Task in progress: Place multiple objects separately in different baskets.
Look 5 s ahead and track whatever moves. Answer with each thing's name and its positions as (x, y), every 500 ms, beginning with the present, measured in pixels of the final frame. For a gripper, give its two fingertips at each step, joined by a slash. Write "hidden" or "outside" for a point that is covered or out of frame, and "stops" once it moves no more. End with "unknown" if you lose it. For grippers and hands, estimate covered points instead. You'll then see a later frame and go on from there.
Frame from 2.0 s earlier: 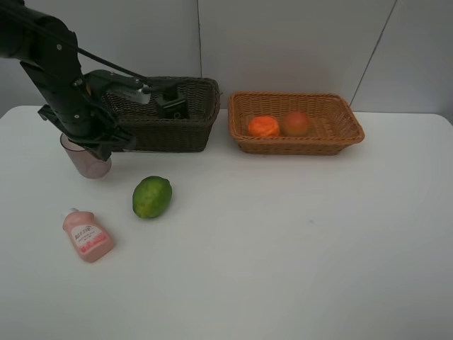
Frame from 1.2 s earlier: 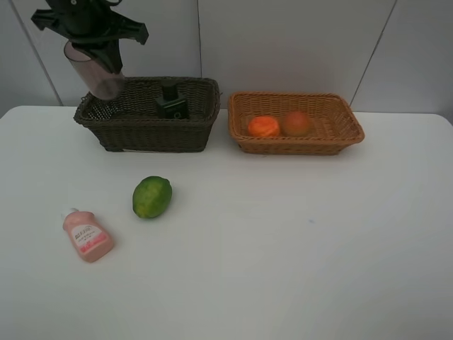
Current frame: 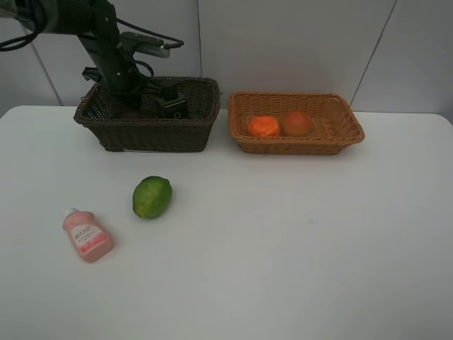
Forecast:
green mango: (152, 197) (152, 197) (152, 197) (152, 197) (152, 197) (152, 197) (152, 197) (152, 197) (155, 189) (163, 170) (171, 152)
black robot gripper: (120, 101)/(136, 108) (112, 91)/(146, 99) (112, 79)/(152, 88) (115, 114)/(159, 127) (113, 163)/(157, 175) (125, 187)/(167, 198) (130, 200)/(172, 210) (131, 200)/(171, 210) (135, 190)/(174, 200) (143, 169)/(183, 180) (151, 149)/(192, 160)

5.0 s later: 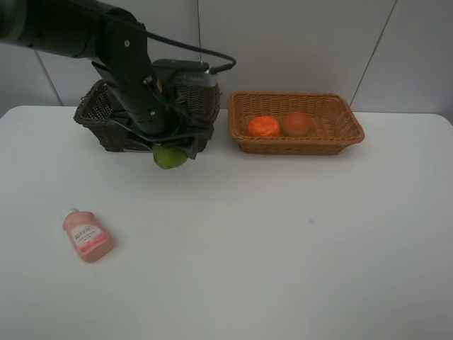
green mango: (171, 150) (242, 87) (269, 72) (267, 83) (263, 95) (263, 108) stops
black robot gripper: (151, 147)/(193, 158) (224, 86)/(260, 95) (259, 76)/(280, 87) (260, 93)/(274, 108) (257, 104)/(272, 117) (253, 108)/(276, 116) (250, 104)/(276, 111) (229, 95)/(260, 108) (193, 111)/(223, 129) (121, 158)/(148, 164) (6, 228)/(44, 212)

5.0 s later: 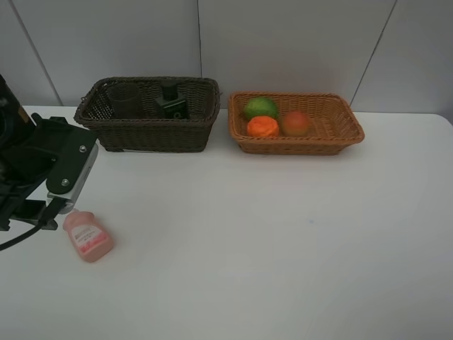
pink bottle with white cap: (87, 234) (87, 234) (87, 234) (87, 234) (87, 234) (87, 234) (87, 234) (87, 234) (87, 234) (101, 217) (117, 199)
black robot gripper: (6, 228)/(44, 212) (11, 232)/(57, 212) (16, 236)/(71, 212) (26, 234)/(83, 208) (45, 230)/(98, 203) (57, 236)/(107, 211) (63, 244)/(110, 220) (68, 243)/(106, 223) (72, 241)/(102, 225) (91, 227)/(107, 208) (111, 211)/(113, 190)

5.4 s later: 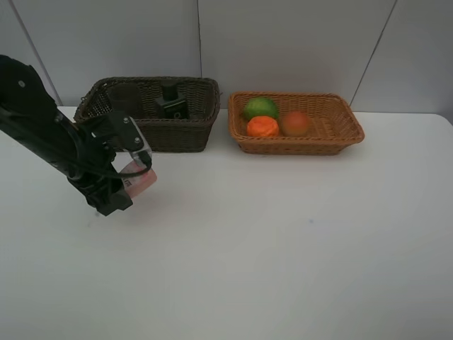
translucent pink cup: (126, 103) (126, 103) (126, 103) (126, 104) (126, 105) (124, 106) (115, 111) (112, 112) stops
pink bottle with white cap: (130, 182) (129, 134) (128, 86) (133, 66) (137, 76) (141, 84) (147, 112) (147, 117) stops
black robot gripper: (128, 198)/(119, 174) (125, 148)/(126, 137) (121, 97)/(133, 100) (124, 75)/(143, 85) (128, 84)/(148, 94) (130, 89)/(153, 99) (130, 83)/(150, 89) (96, 87)/(118, 93) (15, 100)/(29, 107) outside outside

